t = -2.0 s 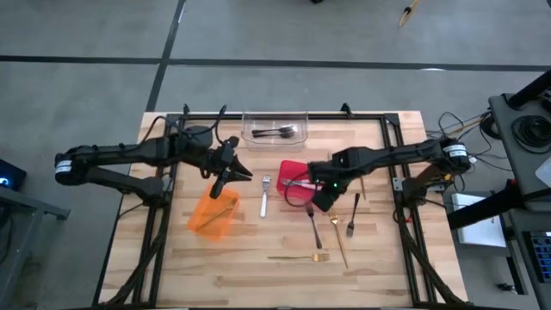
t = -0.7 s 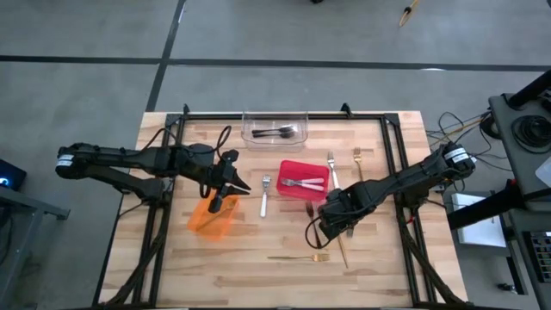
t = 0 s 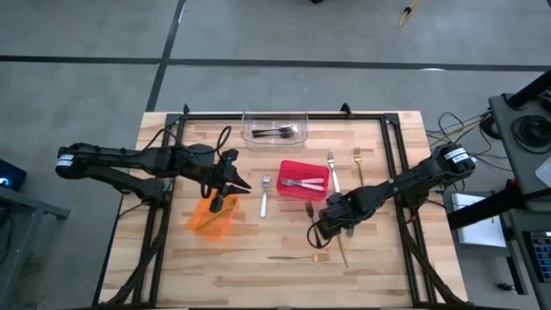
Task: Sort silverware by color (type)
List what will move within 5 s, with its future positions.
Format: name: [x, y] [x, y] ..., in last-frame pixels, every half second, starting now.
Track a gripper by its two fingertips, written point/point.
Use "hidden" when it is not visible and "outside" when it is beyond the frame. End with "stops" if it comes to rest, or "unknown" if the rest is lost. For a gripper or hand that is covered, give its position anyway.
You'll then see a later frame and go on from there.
gold fork: [339, 239] [339, 239] [340, 238] [342, 238] [337, 232] [301, 198] [281, 170] [275, 161] [275, 161] [274, 160] [271, 163]
robot's left gripper: [251, 189]/[250, 191] [251, 187]/[251, 190] [252, 187]/[251, 189] [252, 187]/[252, 189] [253, 186]/[253, 189] [264, 187]/[263, 189] [270, 175]/[270, 178] [268, 163]/[269, 168] [273, 161]/[275, 172] [274, 162]/[274, 162] [275, 165]/[275, 165]
robot's right gripper: [334, 230]/[342, 226] [332, 232]/[340, 228] [335, 230]/[339, 229] [336, 230]/[336, 230] [330, 222]/[330, 222] [295, 187]/[295, 187] [280, 165]/[280, 165] [275, 157]/[275, 156] [273, 154]/[274, 154] stops

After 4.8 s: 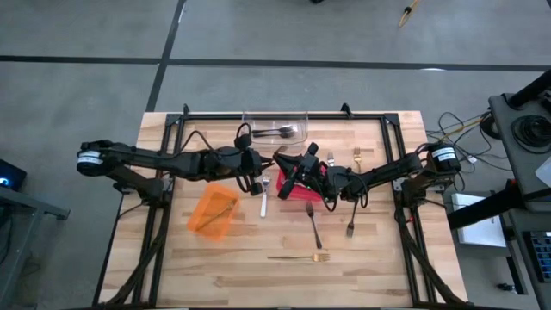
gold fork: [274, 160] [267, 168] [260, 176] [257, 189] [260, 192] [264, 192] [265, 192] [274, 178] [285, 160] stops
robot's left gripper: [274, 162]/[274, 163] [269, 165]/[270, 166] [261, 179]/[261, 180] [260, 194]/[259, 194] [267, 193]/[267, 194] [273, 193]/[272, 194] [273, 191]/[272, 194] [274, 170]/[273, 182] [274, 147]/[277, 159] [287, 152]/[290, 164] [290, 154]/[292, 160]
robot's right gripper: [274, 154]/[275, 153] [271, 158]/[276, 151] [271, 173]/[275, 164] [277, 184]/[278, 174] [276, 186]/[276, 177] [276, 184]/[276, 179] [276, 179]/[276, 178] [279, 168]/[279, 168] [291, 149]/[291, 149] stops

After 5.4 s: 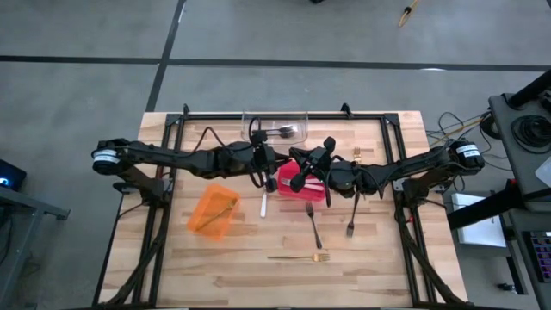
gold fork: [285, 159] [282, 160] [258, 168] [237, 185] [222, 202] [210, 220] [209, 220] [207, 214] [206, 212] [208, 213] [211, 214]
robot's left gripper: [291, 157]/[291, 157] [288, 159]/[288, 159] [267, 165]/[267, 165] [244, 180]/[244, 180] [228, 201]/[228, 201] [213, 218]/[213, 218] [211, 219]/[211, 219] [209, 213]/[209, 213] [211, 209]/[211, 209] [214, 211]/[214, 211] [215, 212]/[215, 212]
robot's right gripper: [290, 149]/[291, 148] [289, 151]/[294, 145] [294, 148]/[300, 140] [297, 141]/[303, 134] [300, 133]/[306, 127] [301, 133]/[306, 126] [305, 125]/[310, 119] [309, 118]/[314, 112] [313, 114]/[319, 109] stops

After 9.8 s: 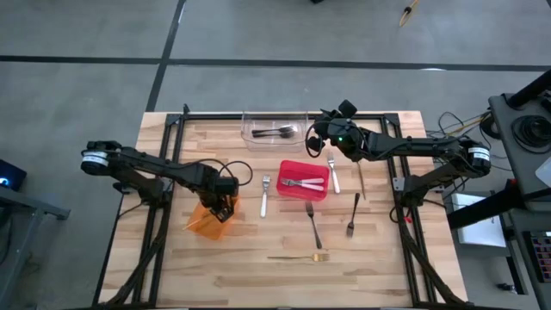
robot's right gripper: [315, 115]/[320, 110] [316, 117]/[321, 111] [313, 122]/[316, 116] [317, 113]/[321, 107] [317, 95]/[321, 89] stops

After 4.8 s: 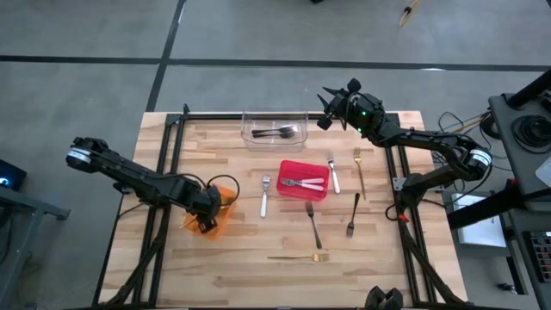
gold fork: [208, 212] [209, 210] [211, 209] [212, 206] [217, 200] [219, 200] [220, 202] stops
robot's left gripper: [207, 210]/[209, 215] [209, 213]/[209, 213] [213, 209]/[213, 209] [213, 203]/[213, 203] [219, 196]/[219, 197] [219, 199]/[219, 199] [219, 201]/[219, 201] [218, 200]/[220, 202] [220, 196]/[222, 198] [230, 160]/[232, 163] [245, 124]/[245, 127]
robot's right gripper: [317, 93]/[322, 88] [317, 94]/[322, 88] [317, 94]/[322, 88] [317, 94]/[322, 88] [317, 94]/[322, 88] [317, 94]/[322, 89] [317, 95]/[321, 89] [317, 95]/[321, 89] [317, 95]/[321, 89] [316, 89]/[321, 84] [314, 115]/[318, 112]

